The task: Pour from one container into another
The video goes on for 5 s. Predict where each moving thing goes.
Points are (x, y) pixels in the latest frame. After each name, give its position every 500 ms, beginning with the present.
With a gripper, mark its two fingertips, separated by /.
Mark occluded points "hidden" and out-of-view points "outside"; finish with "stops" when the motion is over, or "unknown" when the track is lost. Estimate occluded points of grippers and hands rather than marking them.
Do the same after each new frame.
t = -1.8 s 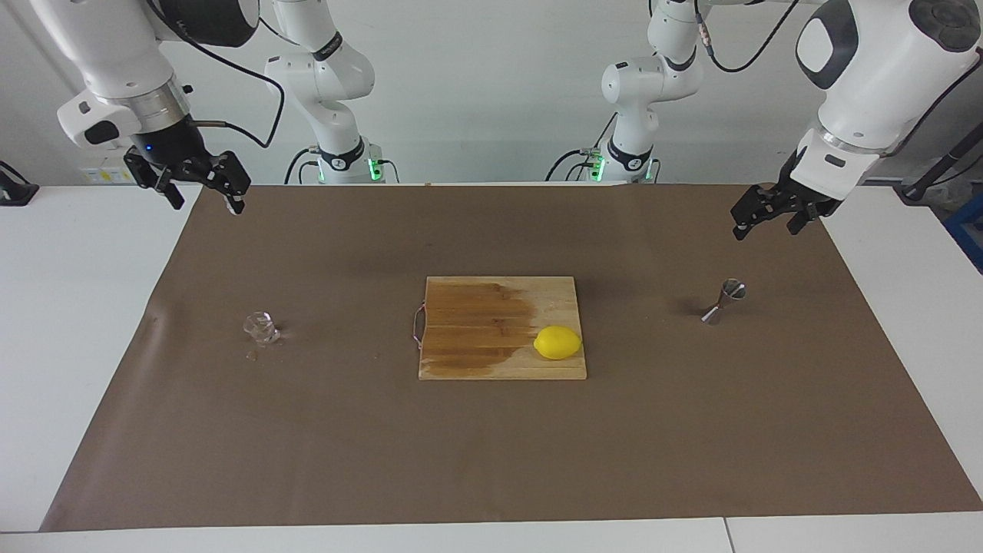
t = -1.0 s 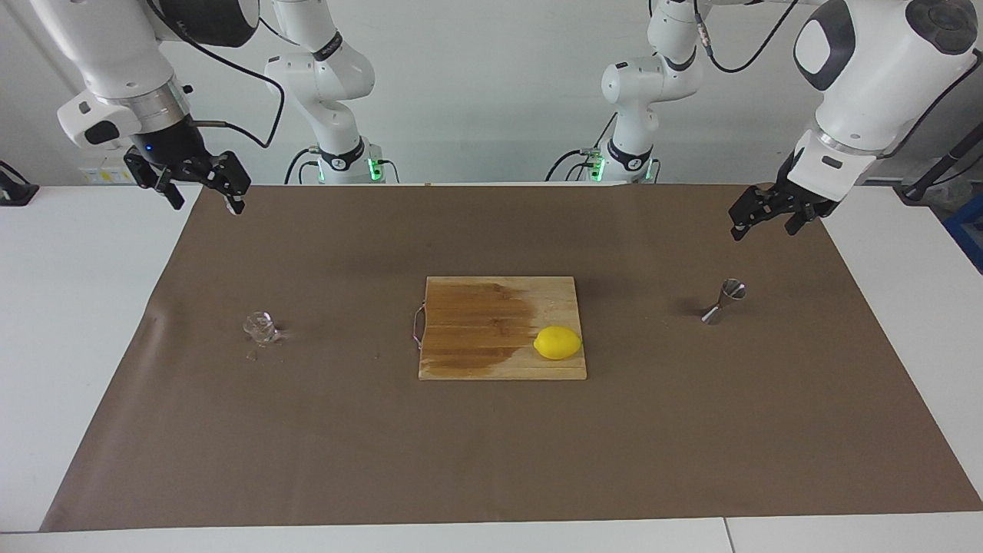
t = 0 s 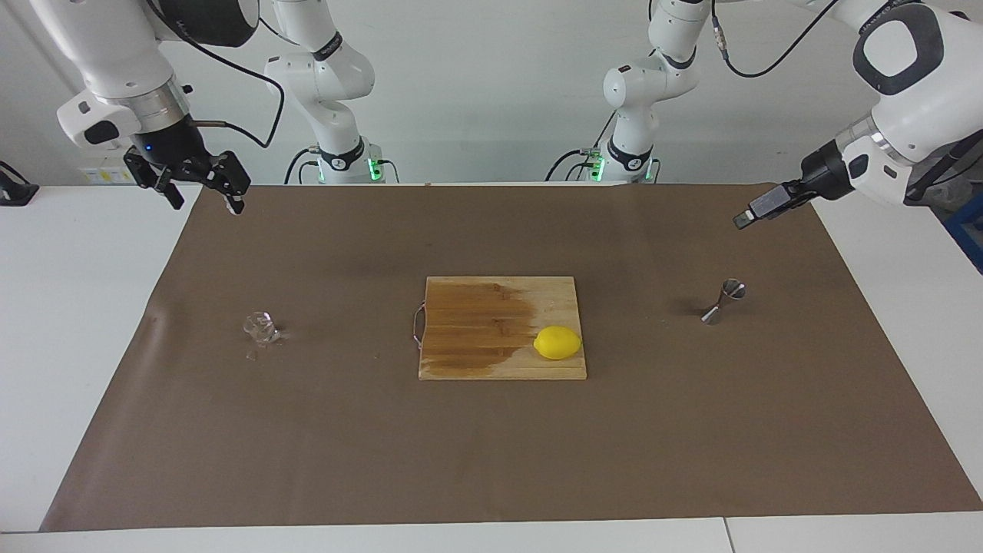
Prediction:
robot's left gripper: (744, 226)/(762, 215) (746, 232)/(744, 202) (756, 249)/(747, 210) (755, 266)/(747, 225) (761, 279)/(752, 236) (773, 305)/(761, 262) (774, 320)/(760, 279) (755, 318)/(746, 278) (739, 315)/(735, 277) (737, 310)/(734, 273) (736, 302)/(736, 265)
robot's right gripper: (181, 205)/(237, 209) (181, 204)/(237, 209) (187, 201)/(244, 204) (184, 193)/(241, 197) (196, 191)/(253, 193) stops

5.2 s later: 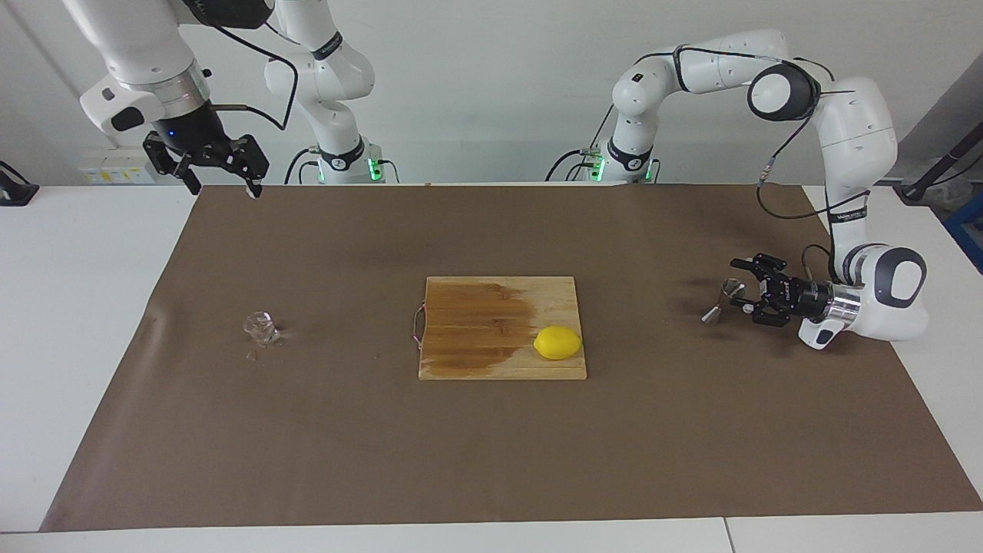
metal jigger: (723, 301) (723, 301) (723, 301) (723, 301) (723, 301) (723, 301) (722, 300) (721, 300) (714, 302) (677, 304) (579, 302)
robot's left gripper: (735, 301)/(734, 265) (731, 303)/(731, 268) (730, 309)/(729, 274) (725, 310)/(725, 275) (728, 307)/(727, 272) (728, 304)/(728, 270) (724, 297)/(724, 274) (722, 294)/(722, 276) (716, 297)/(716, 278) (675, 298)/(678, 279) (602, 300)/(609, 278)

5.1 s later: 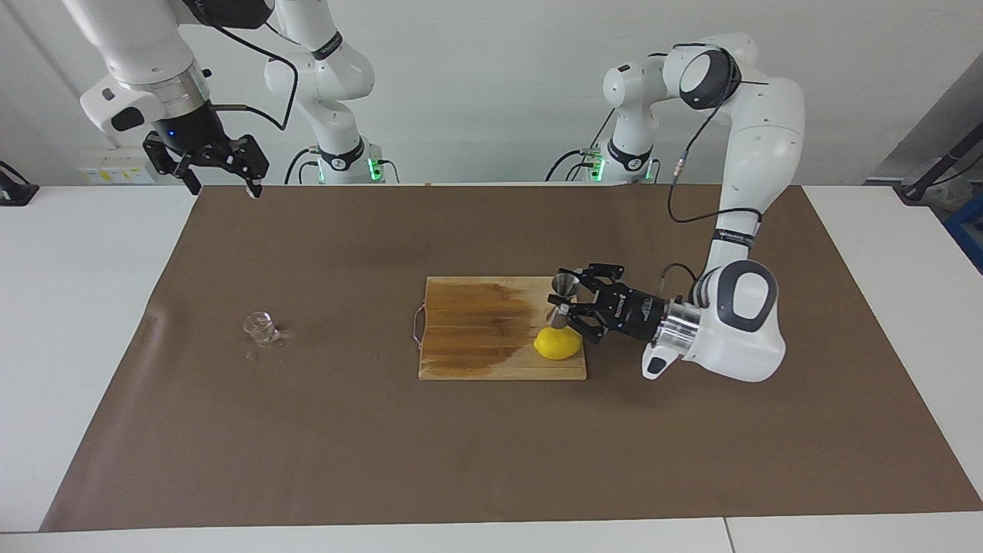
metal jigger: (561, 301) (535, 300) (488, 300) (457, 299) (451, 306) (448, 310) (447, 311) (441, 315) stops
robot's left gripper: (586, 300)/(593, 277) (499, 297)/(508, 275) (475, 298)/(484, 277) (445, 294)/(455, 274) (437, 299)/(446, 279) (433, 307)/(441, 287) (425, 308)/(433, 289) (424, 310)/(432, 290) (420, 308)/(428, 289) (420, 309)/(428, 290) (421, 316)/(432, 289)
robot's right gripper: (199, 190)/(255, 193) (199, 190)/(255, 193) (199, 190)/(255, 193) (197, 187)/(254, 190) (194, 185)/(252, 188) (190, 212)/(250, 208) (185, 266)/(242, 248) (180, 309)/(231, 281) (184, 337)/(226, 302) (216, 333)/(242, 294) (234, 342)/(256, 303)

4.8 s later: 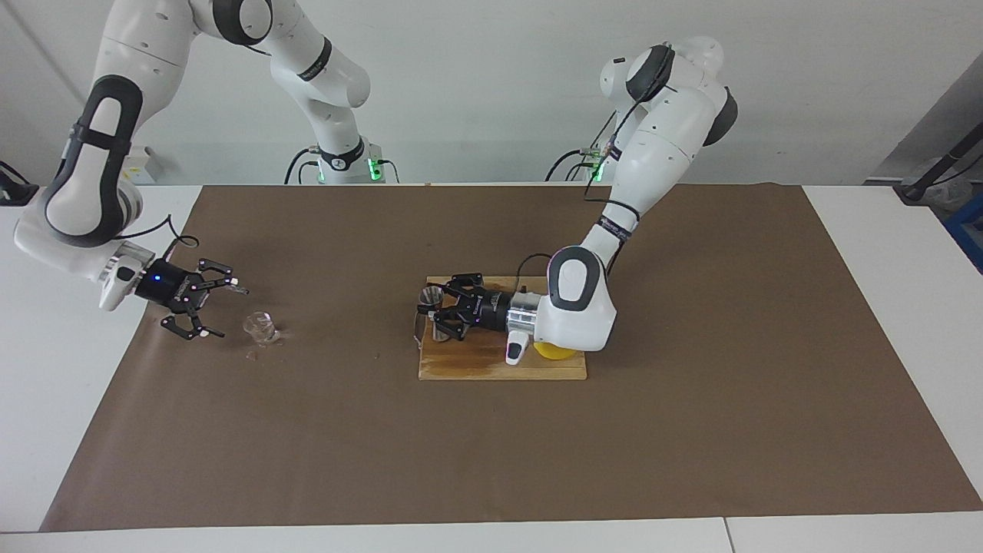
small clear glass: (261, 327) (261, 327) (261, 327) (261, 327) (261, 327) (261, 327) (261, 327) (261, 327) (263, 328) (282, 322) (303, 314)
robot's left gripper: (420, 311)/(428, 290) (422, 319)/(434, 289) (423, 324)/(437, 287) (427, 326)/(440, 286) (471, 328)/(481, 286) (528, 307)/(540, 271) (595, 288)/(616, 268) (648, 283)/(682, 277) (686, 293)/(733, 299) (710, 278)/(761, 282) (728, 251)/(780, 255)
robot's right gripper: (230, 339)/(251, 300) (239, 347)/(260, 308) (243, 353)/(264, 314) (248, 354)/(268, 316) (260, 355)/(278, 318) (259, 354)/(277, 317) (259, 353)/(276, 317) (260, 352)/(276, 319) (267, 347)/(277, 327) (278, 350)/(288, 329) (335, 330)/(346, 308)

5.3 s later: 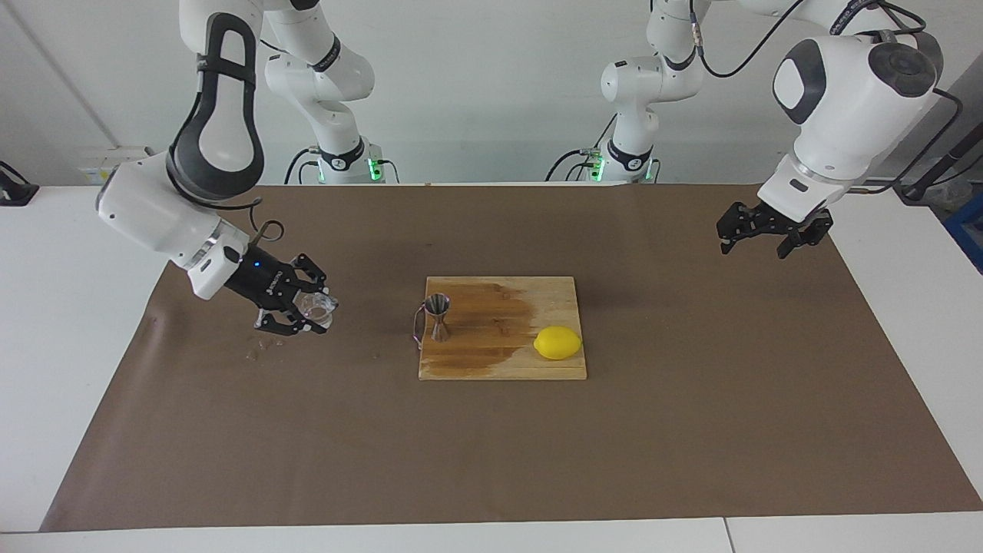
small clear glass: (318, 307) (387, 294) (409, 284) (417, 273) (416, 271) (416, 275) (419, 282) (424, 285) stops
robot's left gripper: (730, 249)/(781, 253) (728, 251)/(778, 250) (724, 247)/(774, 247) (729, 249)/(779, 248) (729, 249)/(780, 248) (736, 242)/(787, 240) (739, 239)/(790, 237) (742, 239)/(793, 236) (740, 236)/(791, 233) (738, 232)/(788, 229) (736, 229)/(786, 225)
robot's right gripper: (369, 331)/(379, 309) (392, 316)/(402, 295) (405, 309)/(415, 288) (409, 296)/(418, 276) (409, 292)/(419, 274) (400, 294)/(411, 275) (410, 301)/(422, 283) (406, 302)/(416, 284) (410, 304)/(420, 286) stops

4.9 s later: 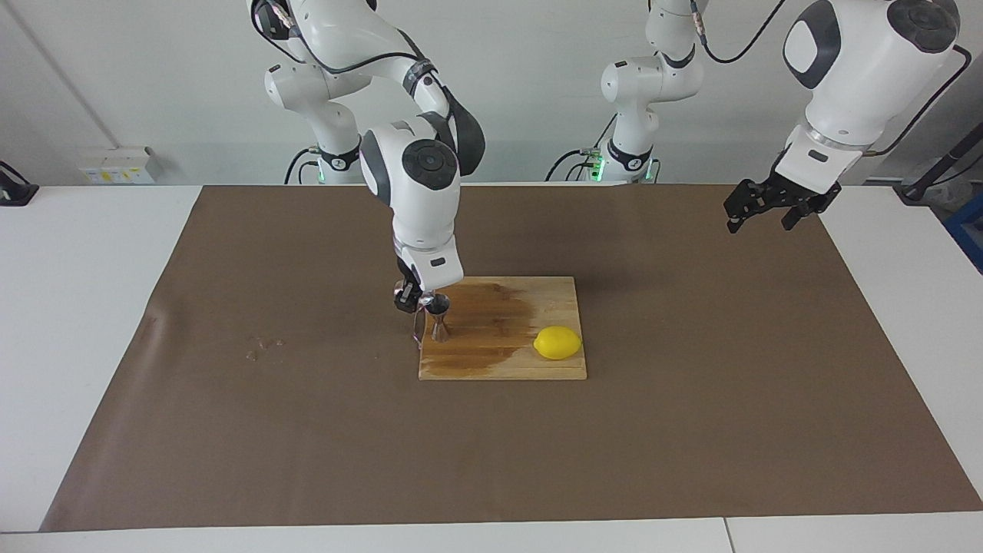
small clear glass: (424, 293) (409, 277) (327, 275) (278, 312) (254, 331) (253, 333) stops
robot's right gripper: (411, 309)/(421, 291) (400, 298)/(412, 279) (309, 305)/(321, 283) (263, 343)/(275, 323) (257, 346)/(266, 326) (258, 349)/(268, 330) (260, 351)/(270, 332) (257, 355)/(270, 331) (241, 363)/(266, 324) (214, 347)/(254, 307) (222, 350)/(272, 323)

